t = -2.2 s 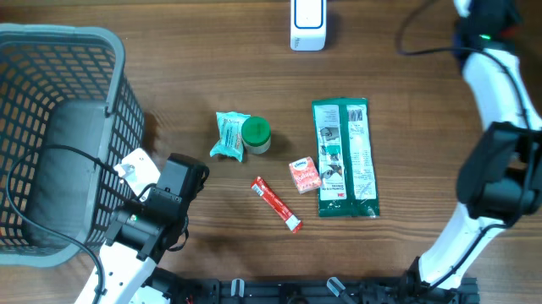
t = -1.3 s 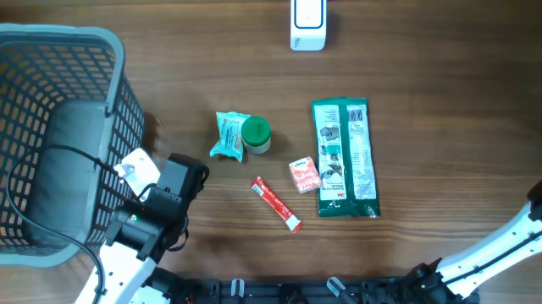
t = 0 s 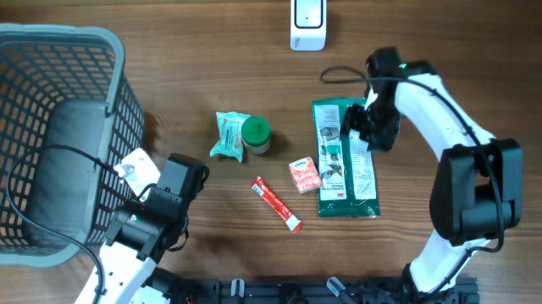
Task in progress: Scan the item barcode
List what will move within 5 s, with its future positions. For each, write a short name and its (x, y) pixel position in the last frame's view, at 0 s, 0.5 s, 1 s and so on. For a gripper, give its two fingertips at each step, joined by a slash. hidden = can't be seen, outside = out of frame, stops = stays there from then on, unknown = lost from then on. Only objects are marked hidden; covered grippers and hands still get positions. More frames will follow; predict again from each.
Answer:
green 3M gloves packet: (346, 158) (331, 169) (353, 161) (352, 162) (347, 165) (348, 166) (353, 163) (376, 145) (384, 138) (373, 131) (312, 140)
small pink tissue pack: (305, 175) (290, 181) stops
robot's right gripper: (342, 139)/(366, 148) (333, 178)/(333, 178) (355, 108)/(374, 117) (377, 104)/(377, 104) (326, 113)/(329, 113) (330, 135)/(331, 135) (351, 177)/(354, 177) (382, 146)/(383, 146) (386, 127)/(422, 133) (386, 126)/(387, 126) (318, 125)/(319, 124)

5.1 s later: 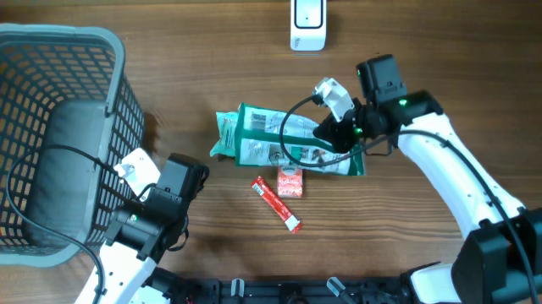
green 3M gloves packet: (300, 142) (299, 152) (303, 163) (304, 167) (300, 162) (291, 153) (290, 147) (318, 140) (329, 139) (336, 127) (353, 104)
robot's right gripper: (316, 132)/(317, 132) (309, 143)/(328, 131) (335, 127)/(376, 130) (295, 185)/(314, 213) (307, 169)/(312, 201) (305, 175)/(305, 175) (304, 152)/(304, 151) (322, 161)/(322, 161) (340, 154)/(341, 154) (357, 142)/(357, 142) (348, 140)/(348, 139)

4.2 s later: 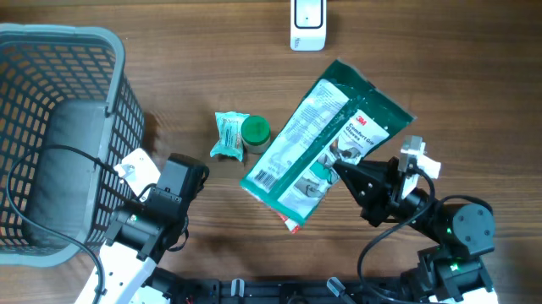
green 3M gloves packet: (326, 140) (343, 117) (359, 95) (357, 68) (328, 36) (298, 4) (302, 17) (309, 27) (315, 38) (400, 69) (484, 100)
robot's right gripper: (337, 162)/(337, 162) (356, 135)/(356, 135) (349, 150)/(349, 149) (383, 79)/(383, 79) (342, 21)/(343, 21) (302, 15)/(302, 14) (291, 33)/(291, 33) (283, 39)/(284, 39) (324, 36)/(325, 35) (455, 58)/(456, 58) outside

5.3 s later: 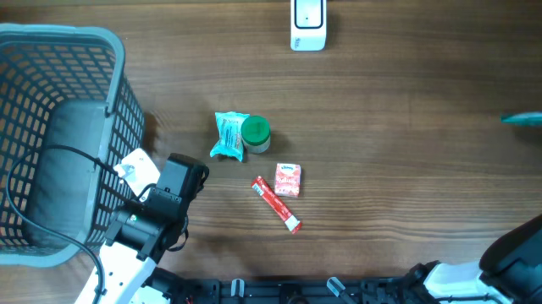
small pink tissue pack: (288, 180) (288, 180) (288, 180) (288, 180) hidden hidden (335, 169) (333, 170) (333, 170) (329, 173) (327, 172)
robot's right gripper: outside outside (406, 80)/(411, 116) (261, 165)/(298, 173) (265, 169)/(291, 163) (271, 183)/(289, 176) (320, 167)/(321, 167) (324, 135)/(352, 163) (337, 149)/(351, 149) (330, 166)/(338, 165) (326, 163)/(337, 163)

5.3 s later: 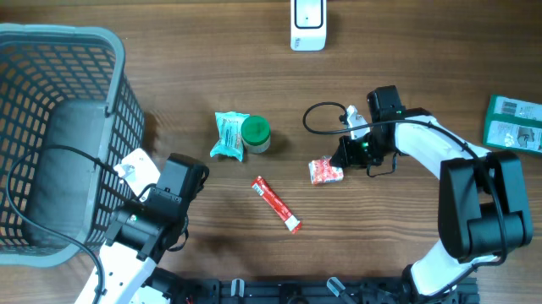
small pink tissue pack: (326, 171) (321, 157) (317, 129) (329, 70) (322, 22) (306, 6) hidden (506, 84) stops
robot's right gripper: (333, 163)/(334, 163) (331, 172)/(332, 173) (327, 166)/(328, 167) (341, 59)/(342, 59) (337, 5)/(339, 5) (316, 1)/(318, 1) outside (517, 80)/(524, 87) outside (467, 92)/(477, 136) (380, 101)/(407, 130)

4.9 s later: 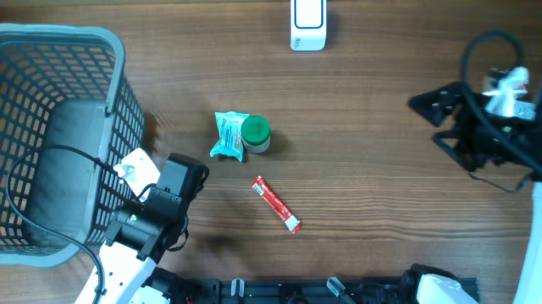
small jar with green lid: (256, 135) (256, 135) (256, 135) (256, 135) (256, 136) (284, 132) (303, 128) (304, 127) (303, 127) (303, 127) (313, 137)
robot's right gripper: (410, 102)/(433, 134) (291, 100)/(325, 125) (252, 101)/(283, 126) (234, 113)/(273, 114) (232, 136)/(264, 128) (264, 133)/(291, 128) (288, 111)/(329, 112) (286, 87)/(312, 116) (300, 102)/(316, 137) (300, 106)/(313, 134) (304, 132)/(330, 135)

